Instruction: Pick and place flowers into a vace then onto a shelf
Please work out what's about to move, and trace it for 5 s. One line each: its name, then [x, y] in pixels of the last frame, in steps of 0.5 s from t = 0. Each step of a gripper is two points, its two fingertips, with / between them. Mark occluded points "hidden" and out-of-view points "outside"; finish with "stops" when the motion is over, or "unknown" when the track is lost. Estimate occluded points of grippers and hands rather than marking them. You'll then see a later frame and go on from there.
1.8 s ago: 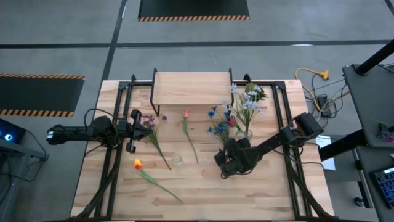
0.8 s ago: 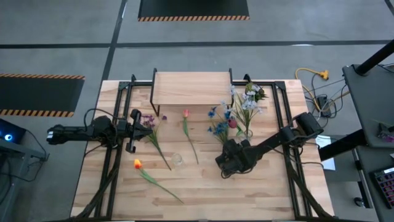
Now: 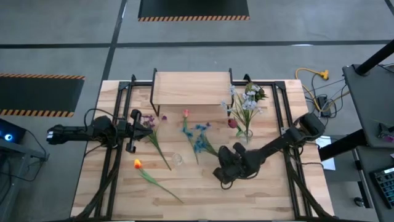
blue flower bunch: [205, 144] [209, 140] [217, 158] [231, 149] [246, 141] [245, 131] [240, 127] [236, 126] [234, 125] [233, 122] [233, 119]
white flower bunch: [244, 110] [244, 110] [244, 110] [244, 110] [244, 110] [244, 110] [244, 110] [246, 110] [247, 109] [251, 109] [254, 109]
dark red tulip: [238, 129] [238, 129] [238, 129] [238, 129] [238, 129] [238, 128] [235, 127] [233, 126] [230, 125] [233, 120] [236, 116]
robot's right gripper: [220, 159]/[220, 159] [227, 155]/[227, 155] [235, 165]/[235, 164] [241, 163]/[241, 163] [245, 142]/[245, 141] [243, 130]/[243, 130] [240, 131]/[240, 131] [238, 132]/[238, 132] [238, 132]/[238, 132] [239, 128]/[240, 128] [239, 129]/[240, 127]

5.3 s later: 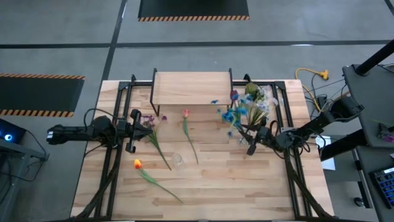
blue flower bunch: [233, 117] [228, 118] [214, 114] [211, 114] stops
white flower bunch: [256, 110] [250, 105] [237, 104] stops
dark red tulip: [238, 113] [229, 114] [216, 113] stops
robot's right gripper: [238, 130]/[241, 126] [238, 131]/[241, 125] [237, 136]/[239, 130] [235, 137]/[237, 129] [231, 135]/[238, 126] [232, 134]/[241, 128] [232, 134]/[240, 128] [231, 135]/[240, 129] [231, 133]/[240, 128] stops

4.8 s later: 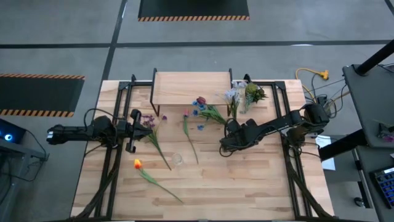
blue flower bunch: [211, 115] [210, 116] [209, 118] [208, 120] [205, 120] [203, 121] [193, 122] [200, 129] [212, 136] [214, 134] [209, 134]
white flower bunch: [234, 103] [234, 102] [232, 103] [230, 105] [227, 108] [223, 110] [214, 108] [205, 113] [203, 119] [207, 120] [207, 121]
dark red tulip: [214, 114] [214, 114] [213, 114] [213, 116] [211, 117] [209, 118] [199, 119] [198, 125] [202, 131] [204, 130] [200, 133]
clear glass vase: [238, 136] [237, 135] [237, 138] [236, 141] [235, 142] [235, 143] [230, 142] [229, 140] [227, 140] [225, 142] [222, 144]
robot's right gripper: [233, 132]/[237, 129] [233, 132]/[236, 130] [232, 134]/[235, 131] [232, 137]/[235, 135] [230, 140]/[233, 137] [229, 140]/[232, 137] [225, 140]/[227, 136] [222, 143]/[224, 139] [228, 141]/[229, 137] [225, 141]/[226, 137] [222, 143]/[223, 139]

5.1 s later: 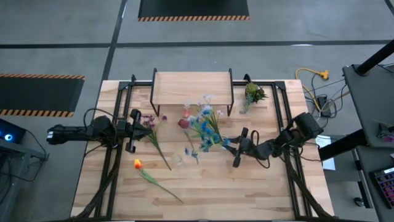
blue flower bunch: [207, 134] [207, 134] [214, 138] [221, 141] [226, 145] stops
white flower bunch: [207, 121] [207, 121] [212, 122] [216, 122] [219, 123] stops
dark red tulip: [199, 133] [199, 133] [205, 136] [210, 138] [212, 138] [211, 136] stops
robot's right gripper: [222, 143]/[223, 140] [221, 145]/[222, 142] [222, 145]/[223, 142] [222, 146]/[224, 141] [225, 146]/[227, 139] [234, 154]/[234, 146] [238, 155]/[238, 147] [244, 141]/[244, 135] [246, 137]/[246, 132] [248, 134]/[248, 130] [252, 133]/[251, 129]

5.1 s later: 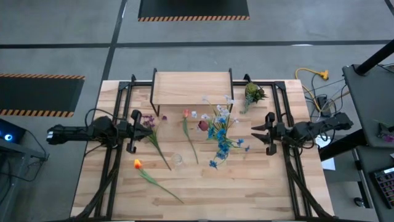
robot's left gripper: [153, 132]/[153, 132] [155, 129]/[155, 135] [154, 126]/[153, 133] [153, 117]/[154, 121] [147, 117]/[151, 118] [152, 130]/[159, 131] [155, 135]/[163, 136] [151, 138]/[159, 138] [156, 143]/[163, 141] [155, 142]/[162, 140] [152, 144]/[159, 142]

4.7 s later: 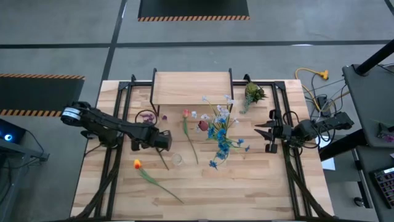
purple flower bunch: [152, 137] [152, 137] [151, 137] [152, 138] [153, 132] [156, 115] [161, 117] [166, 118] [166, 125] [166, 136] [173, 148]
robot's left gripper: [154, 142]/[162, 140] [152, 143]/[159, 141] [151, 144]/[157, 142] [155, 143]/[155, 143] [156, 138]/[156, 138] [158, 118]/[158, 118] [160, 112]/[160, 112] [176, 122]/[176, 123] [170, 133]/[170, 133] [173, 141]/[173, 141] [179, 151]/[179, 152]
robot's right gripper: [255, 129]/[255, 126] [255, 129]/[255, 126] [255, 129]/[255, 126] [255, 129]/[255, 126] [255, 129]/[255, 126] [257, 127]/[257, 124] [263, 122]/[264, 119] [267, 119]/[268, 117] stops

